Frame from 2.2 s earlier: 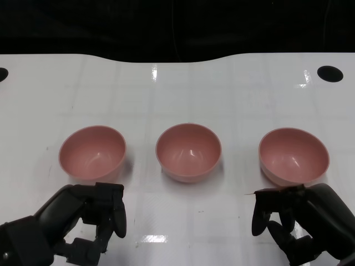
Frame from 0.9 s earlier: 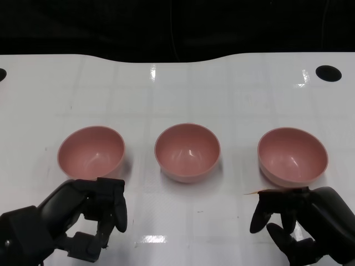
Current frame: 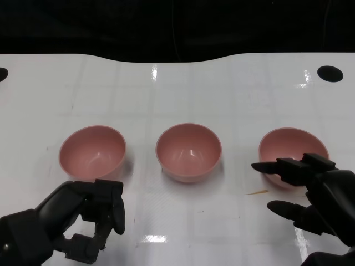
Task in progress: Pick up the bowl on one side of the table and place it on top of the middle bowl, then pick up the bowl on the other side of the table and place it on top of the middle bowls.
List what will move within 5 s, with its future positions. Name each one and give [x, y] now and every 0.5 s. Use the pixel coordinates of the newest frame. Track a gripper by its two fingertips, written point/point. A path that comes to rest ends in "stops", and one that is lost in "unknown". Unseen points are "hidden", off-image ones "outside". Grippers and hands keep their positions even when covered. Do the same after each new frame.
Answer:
pink bowl: [293, 157] [293, 157] [293, 157] [293, 157] [293, 157] [293, 155] [288, 140] [262, 119] [230, 121] [215, 129] [201, 136]
left gripper: [109, 218]/[120, 234] [110, 219]/[121, 235] [110, 220]/[121, 236] [110, 220]/[121, 236] [110, 220]/[121, 236] [110, 220]/[121, 236] [110, 220]/[121, 236] [110, 220]/[121, 236] [112, 220]/[123, 236] [117, 220]/[127, 236] [122, 220]/[132, 237]
right gripper: [267, 205]/[251, 165] [273, 202]/[259, 151] [279, 201]/[265, 142] [284, 200]/[269, 146] [284, 202]/[270, 157] [285, 196]/[273, 165] [278, 174]/[275, 153] [253, 155]/[254, 134] [226, 157]/[226, 133] [214, 164]/[211, 141] [202, 172]/[196, 149]

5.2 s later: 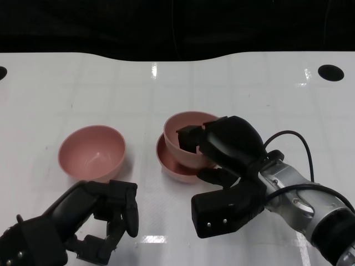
pink bowl: [195, 140] [186, 140] [182, 142] [185, 145] stops
left gripper: [124, 221]/[134, 237] [125, 222]/[135, 238] [125, 222]/[135, 238] [124, 222]/[134, 237] [121, 220]/[130, 237] [119, 218]/[128, 234] [116, 215]/[126, 229] [122, 214]/[132, 204] [121, 209]/[136, 156] [115, 195]/[131, 139] [109, 187]/[124, 129]
right gripper: [197, 175]/[190, 152] [190, 176]/[176, 152] [187, 181]/[166, 151] [189, 185]/[166, 146] [193, 182]/[169, 136] [215, 190]/[195, 166] [239, 200]/[221, 200] [261, 217]/[250, 235] [266, 219]/[258, 238] [265, 225]/[257, 242] [263, 229]/[256, 246]

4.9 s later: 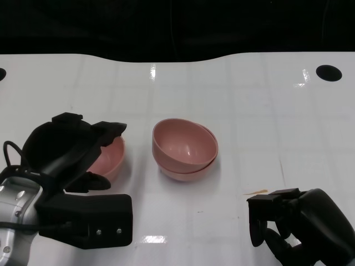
pink bowl: [93, 155] [93, 155] [92, 155] [93, 157] [88, 143] [93, 114] [123, 97] [160, 94] [181, 107] [188, 119] [185, 132]
left gripper: [110, 185]/[126, 126] [103, 190]/[118, 139] [99, 195]/[113, 158] [101, 195]/[112, 167] [100, 177]/[108, 151] [103, 151]/[112, 122] [127, 137]/[133, 108] [159, 134]/[160, 106] [175, 145]/[179, 118] [177, 150]/[186, 129] [175, 157]/[187, 139]
right gripper: [263, 229]/[256, 246] [263, 228]/[255, 245] [263, 226]/[254, 243] [262, 226]/[253, 243] [261, 224]/[251, 241] [260, 224]/[250, 240] [259, 224]/[249, 241] [259, 225]/[249, 242] [258, 227]/[249, 244] [257, 227]/[247, 244] [256, 227]/[246, 244]

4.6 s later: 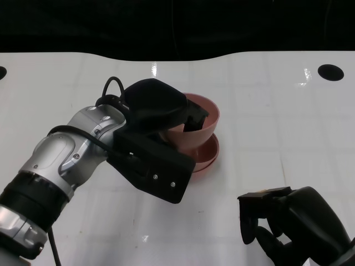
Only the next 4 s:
pink bowl: [189, 121] [186, 133] [187, 140] stops
left gripper: [177, 151]/[187, 131] [176, 158]/[190, 139] [177, 163]/[202, 139] [175, 166]/[208, 126] [170, 166]/[200, 109] [153, 167]/[175, 133] [131, 185]/[150, 173] [115, 201]/[132, 204] [113, 208]/[127, 212]

